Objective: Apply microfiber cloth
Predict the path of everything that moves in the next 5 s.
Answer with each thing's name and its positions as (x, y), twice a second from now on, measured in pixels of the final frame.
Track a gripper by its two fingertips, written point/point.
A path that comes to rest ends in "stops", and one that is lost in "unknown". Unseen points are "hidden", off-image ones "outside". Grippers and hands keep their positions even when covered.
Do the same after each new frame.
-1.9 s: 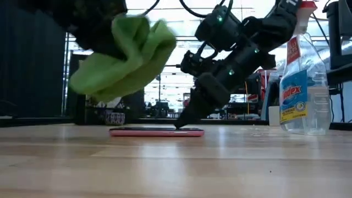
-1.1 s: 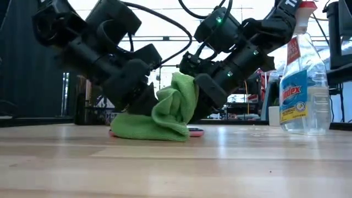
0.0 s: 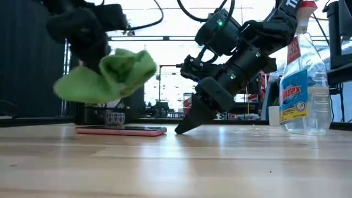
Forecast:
green microfiber cloth: (106, 78) (74, 117) (86, 117) (102, 93) (126, 84) (151, 74) (175, 65) (166, 74) (160, 90) (166, 105) (177, 99)
pink smartphone: (121, 131) (121, 131) (133, 132) (132, 132) (132, 132) (132, 132) (132, 132) (132, 132) (134, 132) (141, 133) (143, 133)
left gripper: (108, 79)/(112, 76) (77, 119)/(82, 117) (89, 120)/(94, 118) (99, 92)/(103, 89) (113, 75)/(115, 71) (126, 57)/(127, 53) (140, 40)/(139, 35) (124, 96)/(126, 93) (121, 127)/(124, 125) (127, 129)/(131, 127) (128, 129)/(132, 127)
right gripper: (178, 134)/(175, 130) (177, 134)/(174, 130) (184, 135)/(181, 131) (182, 89)/(179, 83) (183, 79)/(180, 74) (184, 70)/(181, 64) (184, 61)/(182, 54) (178, 67)/(175, 61) (174, 86)/(171, 80) (179, 105)/(177, 99) (190, 90)/(187, 84)

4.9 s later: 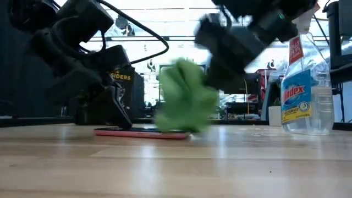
green microfiber cloth: (186, 97) (139, 107) (191, 113) (199, 114) (208, 114) (172, 72) (173, 109) (189, 86) (183, 101) (196, 98) (201, 97)
pink smartphone: (143, 133) (144, 133) (145, 133) (145, 133) (145, 133) (145, 133) (146, 133) (146, 133) (154, 133) (183, 133) (200, 133)
left gripper: (128, 129)/(132, 127) (129, 129)/(133, 127) (130, 129)/(134, 127) (130, 129)/(134, 127) (130, 129)/(134, 127) (130, 129)/(134, 127) (131, 129)/(135, 127) (131, 129)/(135, 127) (133, 129)/(136, 127) (129, 132)/(134, 130) (136, 133)/(140, 131)
right gripper: (198, 85)/(196, 80) (156, 109)/(154, 103) (201, 110)/(199, 105) (210, 112)/(208, 106) (219, 114)/(216, 108) (186, 69)/(184, 63) (186, 112)/(184, 106) (201, 83)/(199, 77) (197, 103)/(194, 97) (210, 99)/(207, 93) (215, 96)/(212, 91)

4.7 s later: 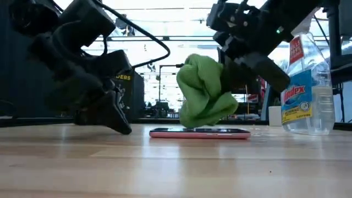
green microfiber cloth: (206, 92) (197, 99) (188, 106) (186, 110) (213, 104) (223, 97) (228, 90) (232, 111) (272, 112) (263, 113) (254, 105)
pink smartphone: (200, 133) (201, 133) (202, 133) (208, 133) (239, 134) (245, 134) stops
left gripper: (127, 134)/(131, 131) (142, 132)/(146, 130) (157, 130)/(161, 128) (170, 130)/(173, 128) (171, 134)/(174, 131) (187, 131)/(190, 128) (208, 126)/(211, 123) (207, 131)/(211, 128) stops
right gripper: (219, 91)/(217, 86) (211, 100)/(209, 94) (203, 109)/(201, 103) (202, 113)/(199, 108) (228, 103)/(226, 98) (237, 96)/(234, 91) (241, 90)/(238, 85) (247, 113)/(244, 108) (288, 112)/(284, 107) (279, 113)/(276, 108) (270, 104)/(267, 100)

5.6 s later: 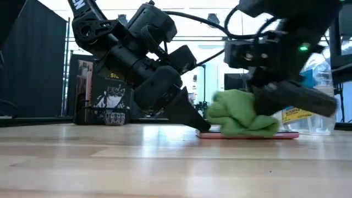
green microfiber cloth: (241, 114) (252, 114) (263, 114) (299, 119) (256, 106) (268, 111) (286, 115) (300, 118) (306, 120) (278, 120) (283, 121)
pink smartphone: (247, 134) (246, 133) (244, 133) (249, 134) (250, 134) (250, 134) (249, 134) (247, 134) (244, 134) (237, 134) (232, 135)
left gripper: (207, 131)/(211, 128) (207, 131)/(211, 128) (207, 131)/(211, 128) (207, 131)/(210, 128) (207, 131)/(210, 128) (207, 131)/(210, 128) (207, 132)/(210, 128) (207, 133)/(210, 129) (206, 134)/(209, 130) (198, 136)/(201, 132) (193, 135)/(196, 131)
right gripper: (257, 114)/(254, 110) (265, 116)/(261, 112) (273, 117)/(269, 114) (314, 121)/(310, 117) (271, 109)/(267, 105) (282, 110)/(278, 106) (302, 117)/(298, 113) (321, 124)/(316, 120) (329, 129)/(324, 125) (296, 126)/(291, 122) (296, 127)/(291, 122)

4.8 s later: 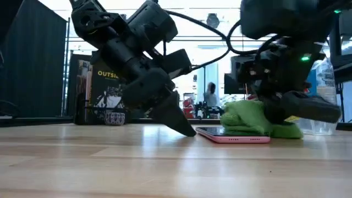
green microfiber cloth: (259, 119) (290, 103) (299, 75) (281, 83) (258, 97) (236, 110) (241, 94) (230, 105) (235, 103) (294, 84) (334, 31)
left gripper: (193, 137)/(196, 134) (187, 124)/(190, 120) (178, 107)/(181, 104) (190, 112)/(192, 109) (204, 120)/(207, 117) (218, 128)/(221, 125) stops
right gripper: (273, 123)/(268, 119) (300, 104)/(296, 100) (306, 70)/(302, 66) (291, 82)/(286, 77) (272, 100)/(267, 95) (253, 118)/(248, 113) (261, 89)/(256, 84) (246, 108)/(242, 104) (254, 101)/(249, 96) (310, 78)/(305, 74) outside

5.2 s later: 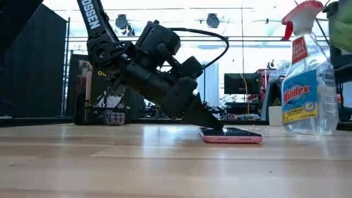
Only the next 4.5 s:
green microfiber cloth: (346, 23) hidden hidden (348, 129) stops
Windex spray bottle: (309, 76) (309, 76) (309, 76) (309, 76) (309, 76) (309, 76) (309, 76) (309, 76) (307, 76) (301, 76)
left gripper: (221, 129)/(223, 125) (218, 102)/(219, 99) (179, 89)/(181, 87) (140, 77)/(142, 74) (129, 62)/(132, 59) (123, 52)/(126, 49) (122, 52)/(125, 48) (122, 52)/(125, 48) (122, 52)/(125, 49) (124, 54)/(127, 51)
right gripper: outside outside outside (270, 63)/(274, 32) outside outside outside (320, 13)/(304, 15) (307, 10)/(313, 42) (293, 29)/(303, 48)

